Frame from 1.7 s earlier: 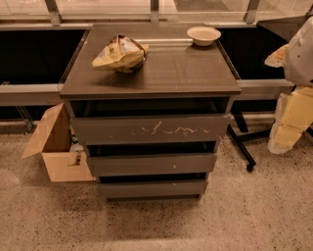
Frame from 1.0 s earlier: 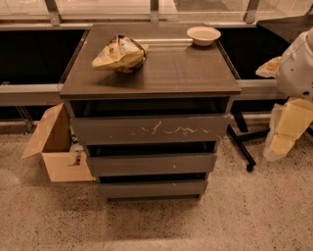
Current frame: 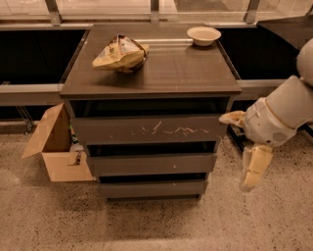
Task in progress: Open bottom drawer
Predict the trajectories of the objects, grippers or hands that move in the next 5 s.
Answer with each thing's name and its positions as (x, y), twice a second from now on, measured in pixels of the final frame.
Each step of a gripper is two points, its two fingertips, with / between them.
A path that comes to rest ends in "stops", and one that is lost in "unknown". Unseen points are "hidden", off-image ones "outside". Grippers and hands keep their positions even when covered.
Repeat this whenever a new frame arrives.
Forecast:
robot gripper: (220, 119)/(244, 190) (206, 139)/(232, 203) (195, 160)/(220, 220) (187, 176)/(210, 234) (184, 184)/(204, 238) (192, 186)/(207, 236) (196, 188)/(209, 236) (197, 188)/(209, 235) (199, 184)/(210, 229) (198, 177)/(209, 218) (196, 174)/(207, 212)

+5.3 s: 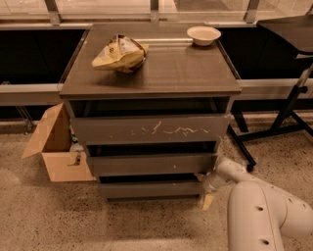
gray bottom drawer: (153, 187) (153, 187) (153, 187) (153, 188) (153, 190) (153, 193) stops
robot gripper: (195, 174)/(204, 211) (192, 176)/(200, 213) (191, 177)/(197, 215) (190, 178)/(192, 208) (187, 187)/(188, 201) (184, 195)/(184, 199) (182, 197)/(183, 200) (181, 196)/(184, 204) (180, 192)/(187, 212) (178, 188)/(190, 221) (177, 191)/(185, 223)

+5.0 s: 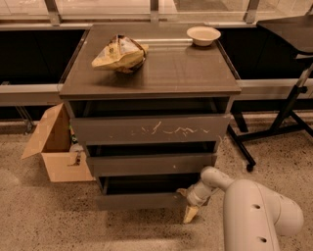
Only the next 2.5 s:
gray bottom drawer: (153, 194) (153, 199) (153, 209) (154, 213) stops
robot gripper: (177, 191)/(185, 223) (177, 201)/(182, 224) (177, 222)/(179, 229) (176, 227)/(178, 230) (177, 227)/(179, 231) (181, 219)/(183, 223)

